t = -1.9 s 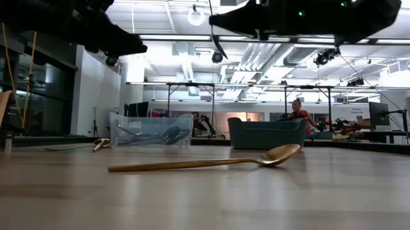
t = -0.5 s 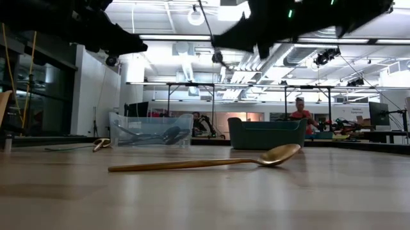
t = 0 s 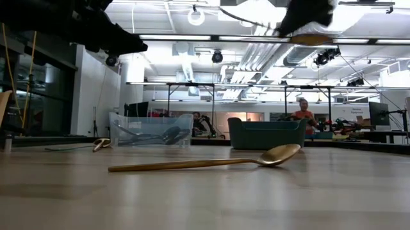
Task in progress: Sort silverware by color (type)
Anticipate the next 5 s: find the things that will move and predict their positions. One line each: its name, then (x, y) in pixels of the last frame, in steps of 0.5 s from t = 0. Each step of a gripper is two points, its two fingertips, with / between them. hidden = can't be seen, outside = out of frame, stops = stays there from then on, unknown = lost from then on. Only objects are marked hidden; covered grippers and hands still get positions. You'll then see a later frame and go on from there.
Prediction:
gold spoon with green handle: (282, 29) (398, 31) hidden hidden hidden hidden hidden hidden hidden hidden hidden
robot's right gripper: (274, 37)/(274, 37) outside outside outside outside outside outside (256, 75)/(259, 75) (190, 31)/(194, 40) (185, 30)/(191, 38) (184, 24)/(190, 33)

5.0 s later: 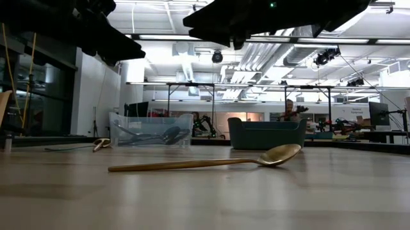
gold spoon: (218, 162) (218, 162) (218, 162) (218, 162) (216, 161) (200, 139) (175, 104) (151, 69) (138, 49) (134, 39) (113, 25)
robot's left gripper: (145, 54)/(141, 49) (145, 54)/(141, 49) (153, 50)/(147, 42) (205, 108)/(204, 103) (228, 161)/(233, 165) (204, 175)/(205, 176) (179, 157)/(179, 157) (145, 92)/(145, 92) (140, 17)/(140, 16) (139, 25)/(139, 25) (139, 25)/(138, 25)
robot's right gripper: (184, 24)/(190, 33) (185, 27)/(190, 36) (195, 26)/(205, 33) (208, 39)/(220, 42) (216, 43)/(229, 44) (216, 43)/(229, 44) (217, 37)/(230, 38) (225, 21)/(238, 22) (202, 7)/(209, 16) (193, 18)/(199, 28) (193, 21)/(199, 30)

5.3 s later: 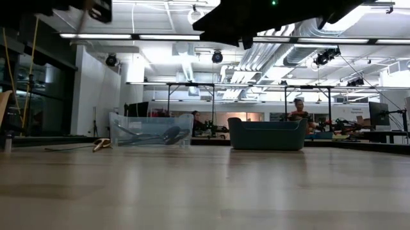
beige plastic basket: (2, 115) (2, 115) (2, 115) (2, 115) (2, 115) (3, 116) (3, 116) (4, 116) (7, 121) (10, 125) (10, 125)
robot's left gripper: outside outside outside outside outside outside outside outside outside (77, 72)/(74, 72) (106, 112)/(89, 116)
robot's right gripper: (194, 27)/(200, 36) (195, 33)/(201, 42) (195, 35)/(202, 45) (196, 37)/(202, 47) (196, 37)/(202, 47) (196, 37)/(202, 47) (196, 37)/(202, 47) (196, 39)/(203, 48) stops

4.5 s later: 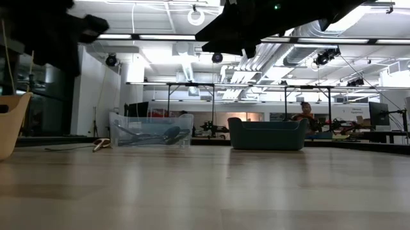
gold spoon: (100, 144) (100, 144) (100, 144) (98, 143) (94, 139) (90, 136) (106, 112) (136, 76) (154, 54) (156, 53) (152, 43)
gold spoon with green handle: (82, 147) (82, 147) (82, 147) (78, 147) (69, 147) (60, 147) (56, 147) stops
robot's left gripper: (77, 72)/(74, 72) (106, 112)/(89, 116) (105, 141)/(87, 144) (97, 150)/(85, 151) (92, 151)/(91, 151) (100, 135)/(100, 135) (104, 114)/(103, 114) (135, 37)/(135, 37) (150, 10)/(150, 10) (144, 10)/(144, 10) (144, 9)/(143, 9)
robot's right gripper: (196, 39)/(203, 48) (197, 41)/(203, 50) (198, 44)/(204, 53) (198, 45)/(204, 53) (198, 45)/(204, 53) (198, 45)/(204, 54) (198, 46)/(205, 54) (199, 46)/(205, 54) (196, 38)/(202, 47) (194, 28)/(199, 39) (196, 37)/(200, 47)

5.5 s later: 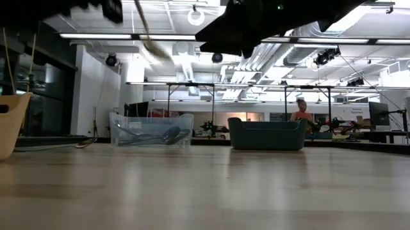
gold spoon: (145, 27) hidden hidden hidden hidden hidden (8, 91) stops
beige plastic basket: (10, 125) (8, 122) stops
robot's left gripper: outside outside outside outside outside outside (65, 2)/outside (109, 58)/(109, 51) (94, 106)/(99, 103) (78, 120)/(86, 120) (66, 136)/(74, 140)
robot's right gripper: (196, 39)/(201, 48) (198, 43)/(202, 52) (198, 44)/(203, 53) (198, 44)/(203, 54) (198, 44)/(203, 54) (198, 44)/(203, 54) (198, 44)/(203, 54) (198, 43)/(203, 53) (198, 47)/(203, 57) (199, 52)/(205, 61) (199, 51)/(205, 61)

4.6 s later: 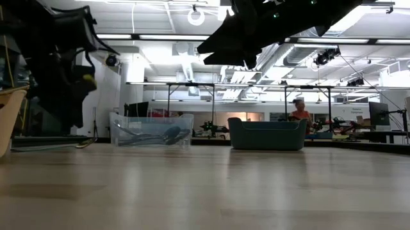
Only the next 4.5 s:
gold spoon with green handle: (56, 147) (56, 147) (56, 147) (56, 147) (59, 146) (64, 137) (91, 90) (117, 43) (160, 35) (151, 24)
robot's left gripper: (72, 124)/(81, 125) (66, 139)/(74, 143) (67, 147)/(74, 151) (64, 149)/(68, 152) (64, 152)/(65, 153) (65, 144)/(65, 144) (89, 113)/(89, 113) (126, 38)/(126, 38) (167, 23)/(167, 23) (155, 12)/(155, 12)
robot's right gripper: (199, 52)/(205, 61) (199, 52)/(205, 62) (199, 53)/(205, 63) (199, 53)/(205, 63) (199, 54)/(205, 63) (199, 54)/(206, 63) (200, 54)/(205, 63) (199, 53)/(205, 63) (184, 54)/(190, 64) (178, 34)/(184, 48)

